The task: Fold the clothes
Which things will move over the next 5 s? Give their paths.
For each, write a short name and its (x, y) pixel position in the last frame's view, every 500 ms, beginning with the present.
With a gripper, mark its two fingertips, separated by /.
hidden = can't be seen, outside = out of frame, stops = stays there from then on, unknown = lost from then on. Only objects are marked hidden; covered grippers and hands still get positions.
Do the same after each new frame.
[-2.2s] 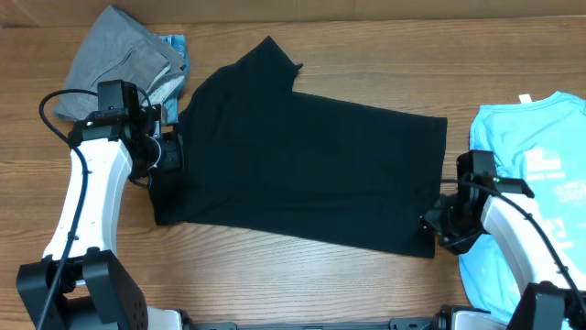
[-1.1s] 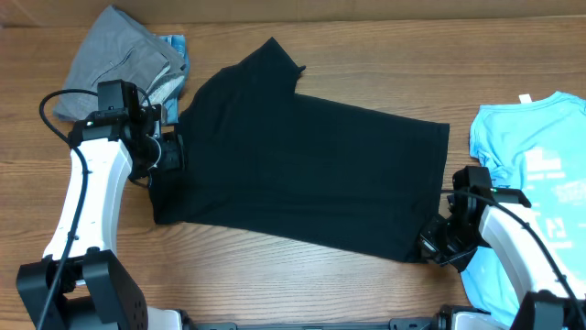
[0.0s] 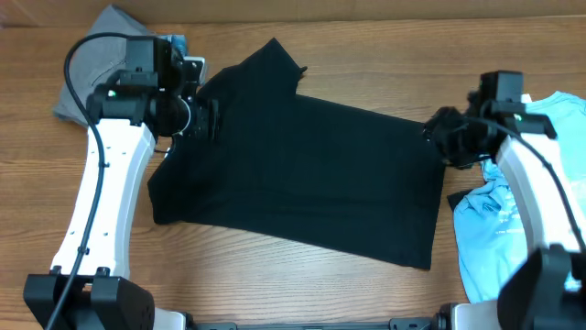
black T-shirt: (290, 169) (290, 169) (290, 169) (290, 169) (290, 169) (287, 171) (272, 185) stops
robot's left gripper: (190, 124)/(218, 125) (174, 192)/(199, 186) (167, 186)/(196, 177) (165, 188)/(195, 179) (159, 191)/(189, 183) (177, 200)/(177, 200) (138, 246)/(157, 238) (138, 207)/(177, 189) (148, 219)/(179, 206) (152, 188)/(174, 179) (164, 191)/(171, 188)
robot's right gripper: (418, 138)/(438, 156) (396, 207)/(422, 227) (395, 246)/(418, 268) (431, 265)/(438, 272) (420, 189)/(447, 213) (417, 187)/(445, 210) (411, 201)/(440, 226) (397, 199)/(421, 218) stops

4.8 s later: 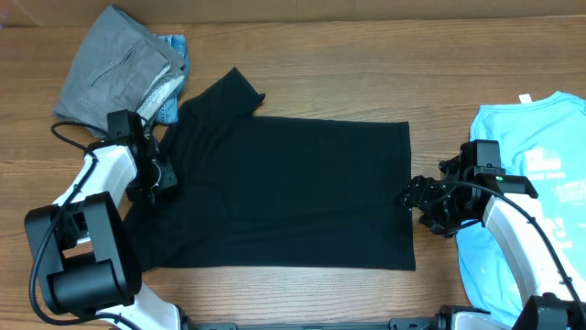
robot's left gripper: (158, 192)/(174, 186) (158, 197)/(178, 190) (157, 201)/(177, 193) (155, 201)/(176, 194) (157, 194)/(168, 190) (162, 192)/(162, 192) (165, 181)/(165, 181) (169, 146)/(169, 146) (142, 189)/(169, 182) (140, 236)/(168, 223) (149, 234)/(165, 226)
robot's right gripper: (396, 202)/(421, 219) (396, 202)/(421, 219) (396, 202)/(421, 220) (396, 203)/(421, 220) (396, 203)/(421, 220) (396, 203)/(421, 221) (397, 204)/(422, 221) (399, 204)/(423, 222) (398, 209)/(424, 227) (405, 206)/(434, 225) (397, 214)/(409, 220)

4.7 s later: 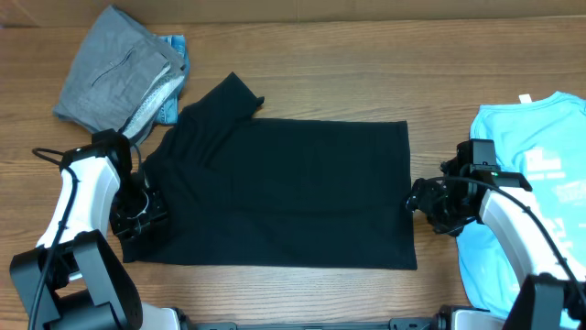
black T-shirt: (267, 187) (272, 188) (277, 189) (281, 190) (283, 191) stops
robot's left gripper: (148, 237)/(167, 228) (149, 233)/(165, 226) (148, 232)/(164, 224) (142, 238)/(158, 230) (151, 230)/(151, 230) (137, 222)/(155, 214) (143, 137)/(171, 130) (216, 88)/(240, 91) (220, 80)/(245, 83) (235, 87)/(235, 87) (224, 76)/(224, 76)
robot's right gripper: (402, 205)/(428, 221) (403, 215)/(404, 216) (418, 224)/(418, 224) (420, 224)/(420, 224) (420, 224)/(420, 224) (425, 229)/(429, 233) (431, 159)/(457, 178) (427, 140)/(454, 156) (423, 146)/(451, 163) (429, 122)/(456, 137) (427, 112)/(453, 126)

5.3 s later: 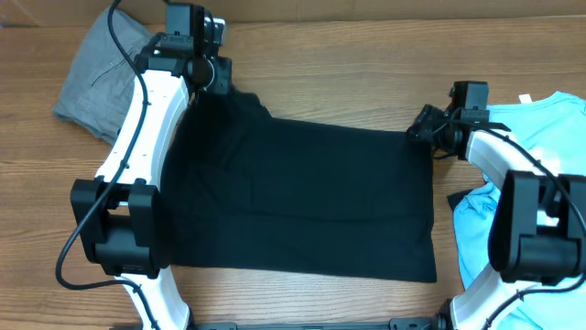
black T-shirt: (287, 193) (287, 194) (287, 210) (286, 223) (284, 228) stops
robot's left gripper: (216, 77)/(216, 77) (212, 87)/(212, 87) (196, 134)/(197, 135) (182, 166)/(183, 166) (187, 208)/(187, 208) (179, 205)/(182, 205) (167, 217)/(196, 215) (181, 212)/(206, 211) (188, 205)/(202, 204) (193, 230)/(205, 229) (190, 231)/(201, 230)
robot's right gripper: (417, 124)/(441, 136) (421, 141)/(421, 142) (440, 155)/(440, 155) (440, 196)/(440, 197) (437, 218)/(438, 219) (429, 236)/(430, 236) (420, 213)/(450, 237) (424, 216)/(439, 227) (426, 219)/(426, 219) (428, 207)/(445, 219) (424, 218)/(433, 224)

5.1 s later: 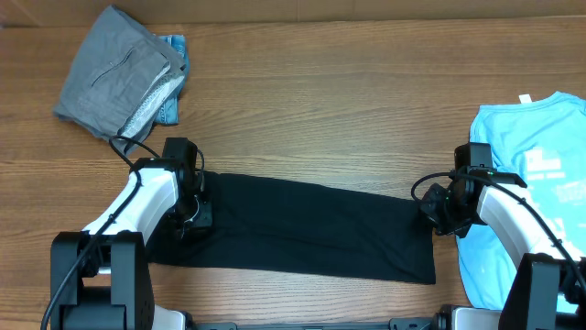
black T-shirt: (284, 229) (286, 225) (287, 223) (287, 223) (289, 220) (295, 215) (301, 209) (299, 209) stops
robot's left gripper: (190, 231)/(201, 230) (189, 231)/(200, 230) (182, 231)/(203, 229) (172, 220)/(201, 217) (159, 161)/(192, 158) (153, 155)/(187, 152) (153, 154)/(187, 151) (153, 154)/(187, 152) (152, 155)/(188, 152) (151, 154)/(188, 151) (137, 161)/(190, 155)
robot's right gripper: (423, 217)/(431, 222) (433, 201)/(433, 201) (442, 190)/(460, 204) (425, 216)/(448, 233) (417, 227)/(417, 228) (460, 178)/(460, 178) (386, 177)/(386, 177) (328, 191)/(328, 191) (324, 195)/(342, 200) (343, 197)/(343, 198) (317, 184)/(323, 186)

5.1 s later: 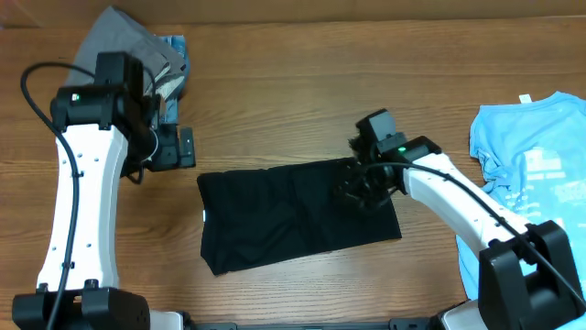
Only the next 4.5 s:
black T-shirt: (296, 210) (296, 210) (296, 210) (296, 210) (303, 218) (253, 219) (222, 196) (236, 198) stops
robot's left gripper: (139, 169)/(190, 161) (179, 213)/(219, 203) (193, 216)/(229, 210) (210, 213)/(241, 212) (239, 228)/(239, 227) (193, 218)/(193, 218) (184, 160)/(184, 160) (242, 192)/(267, 197) (180, 174)/(203, 171) (184, 180)/(189, 179)
robot's right gripper: (332, 195)/(337, 197) (352, 209)/(360, 211) (352, 206)/(360, 208) (353, 206)/(362, 207) (354, 206)/(364, 209) (359, 197)/(368, 199) (360, 193)/(370, 195) (373, 191)/(383, 194) (305, 169)/(326, 167) (269, 177)/(285, 175)

